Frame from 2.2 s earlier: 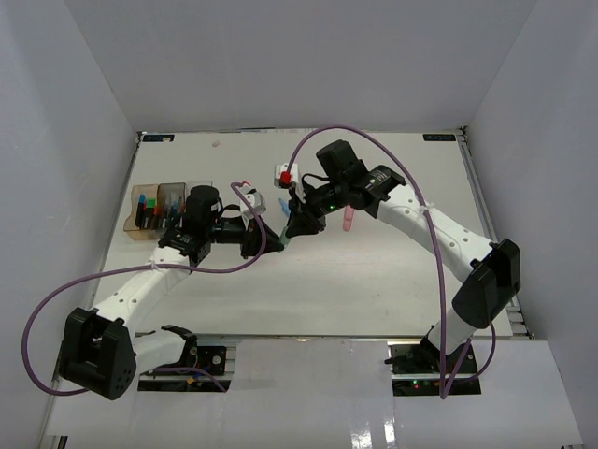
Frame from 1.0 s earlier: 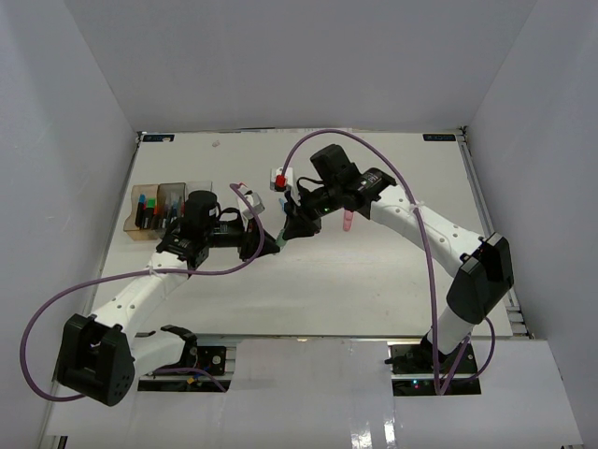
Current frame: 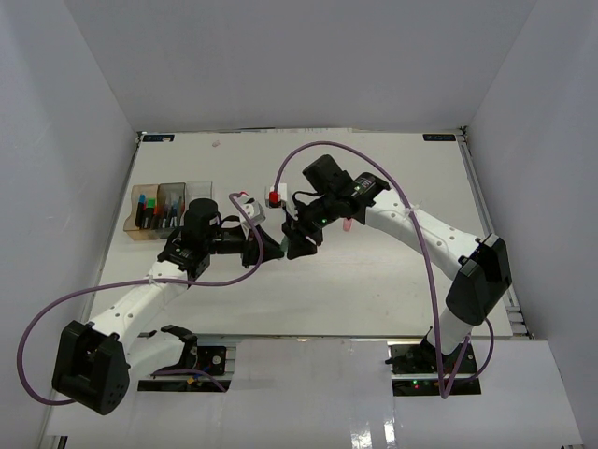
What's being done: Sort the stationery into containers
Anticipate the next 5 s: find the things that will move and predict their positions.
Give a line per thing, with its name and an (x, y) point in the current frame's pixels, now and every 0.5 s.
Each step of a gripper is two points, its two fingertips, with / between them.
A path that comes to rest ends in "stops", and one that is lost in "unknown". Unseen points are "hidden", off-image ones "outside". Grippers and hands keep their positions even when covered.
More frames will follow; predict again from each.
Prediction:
green highlighter: (284, 246) (280, 237) (271, 224) hidden hidden (197, 213) stops
pink highlighter: (349, 216) (349, 216) (349, 216) hidden hidden hidden (349, 216) hidden hidden hidden (317, 202)
robot's left gripper: (284, 250)/(284, 253) (282, 247)/(283, 250) (238, 210)/(241, 211) (193, 201)/(196, 201) (191, 209)/(197, 208) (187, 206)/(206, 203) (175, 193)/(202, 185) (180, 194)/(205, 185) (185, 194)/(208, 185) (211, 201)/(227, 192) (277, 221)/(292, 217)
robot's right gripper: (287, 257)/(287, 245) (302, 250)/(308, 222) (324, 241)/(343, 219) (328, 241)/(351, 223) (331, 237)/(358, 225) (331, 221)/(358, 216) (336, 223)/(358, 223) (339, 225)/(356, 226) (346, 226)/(356, 227) (350, 231)/(357, 231) (325, 221)/(332, 220)

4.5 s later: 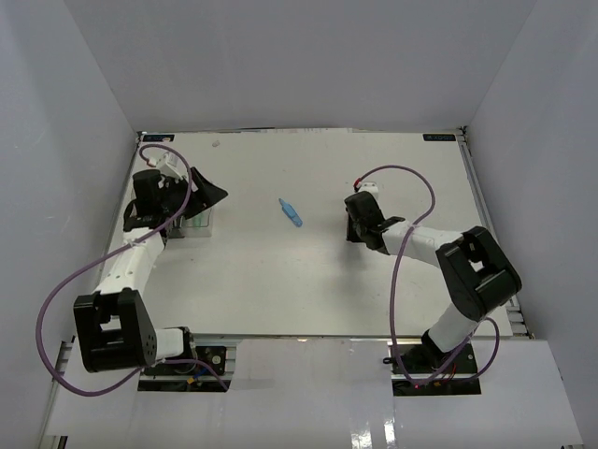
pink highlighter: hidden (317, 202) (313, 203) (311, 204) (312, 205) (311, 205) (297, 200) (296, 205) (299, 222) (299, 227) (300, 229)
robot's left gripper: (211, 201)/(227, 192) (278, 221)/(292, 217) (300, 221)/(313, 218) (307, 216)/(317, 214) (314, 220)/(320, 219) (318, 219)/(320, 218) (293, 210)/(295, 210) (294, 216)/(295, 218) (294, 230)/(295, 232) (295, 235)/(295, 238) (295, 237)/(296, 239)
robot's right gripper: (350, 231)/(357, 231) (325, 221)/(332, 220) (315, 223)/(321, 221) (314, 225)/(320, 223) (316, 227)/(321, 225) (315, 227)/(322, 224) (323, 225)/(341, 218) (314, 218)/(325, 202) (309, 231)/(315, 214) (307, 229)/(309, 215) (305, 224)/(306, 216)

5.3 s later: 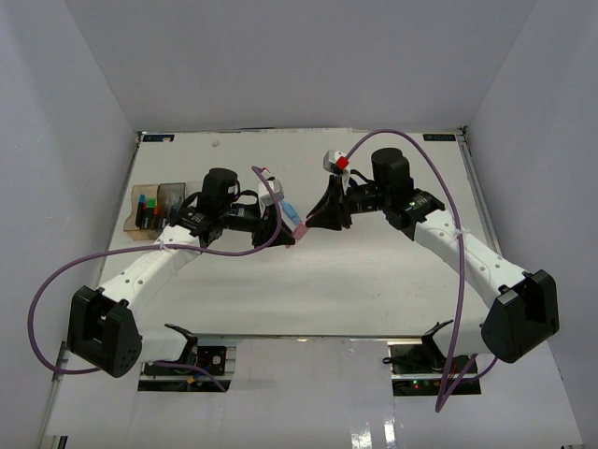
robot's right gripper: (305, 223)/(306, 218) (306, 222)/(306, 219) (309, 221)/(309, 219) (311, 222)/(312, 218) (310, 228)/(311, 215) (309, 228)/(309, 217) (312, 241)/(311, 233) (315, 249)/(313, 241) (311, 240)/(309, 226) (303, 244)/(301, 230) (299, 245)/(297, 232)

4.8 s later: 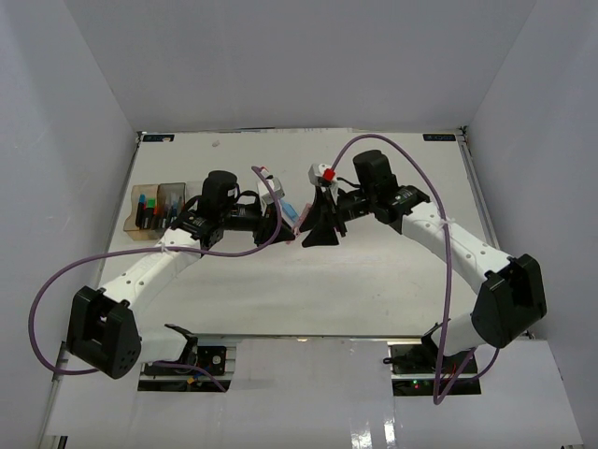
robot's right gripper: (301, 244)/(298, 230) (295, 248)/(293, 234) (291, 251)/(290, 236) (306, 235)/(308, 219) (310, 211)/(315, 193) (307, 224)/(309, 207) (306, 224)/(306, 211) (306, 222)/(306, 217) (306, 222)/(306, 218) (301, 227)/(301, 223) (297, 232)/(297, 228)

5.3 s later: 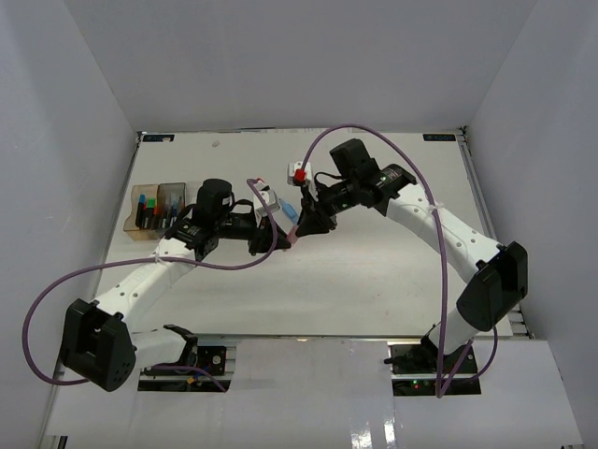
pink highlighter: (293, 235) (288, 243) (283, 249) (281, 247) (281, 246) (282, 244) (288, 252) (299, 231) (300, 224) (297, 224) (295, 226)
robot's left gripper: (291, 241)/(292, 244) (287, 249)/(288, 251) (285, 253)/(286, 255) (282, 250)/(283, 252) (282, 249)/(283, 252) (282, 247)/(283, 251) (284, 218)/(287, 233) (281, 212)/(286, 230) (284, 218)/(288, 238) (290, 227)/(293, 247) (295, 233)/(296, 246)
robot's right gripper: (295, 234)/(295, 230) (290, 242)/(290, 238) (283, 247)/(283, 243) (282, 245)/(281, 241) (282, 244)/(281, 240) (282, 242)/(282, 238) (287, 245)/(287, 241) (300, 225)/(301, 221) (304, 218)/(305, 214) stops

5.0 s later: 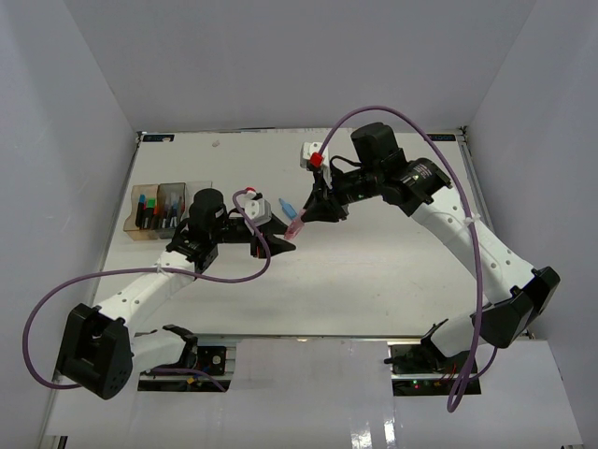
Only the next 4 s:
pink highlighter: (295, 225) (295, 226) (295, 227) (294, 229) (291, 234) (288, 239) (287, 244) (287, 237) (235, 193)
robot's left gripper: (295, 232)/(296, 247) (296, 238)/(296, 241) (295, 238)/(296, 242) (295, 240)/(295, 244) (293, 243)/(294, 247) (289, 250)/(290, 254) (288, 254)/(289, 258) (287, 246)/(288, 250) (237, 204)/(240, 206)
robot's right gripper: (301, 217)/(302, 213) (301, 217)/(301, 212) (299, 222)/(299, 217) (296, 228)/(296, 223) (293, 231)/(293, 227) (290, 238)/(290, 234) (292, 245)/(292, 237) (306, 244)/(312, 214) (321, 251)/(338, 223)

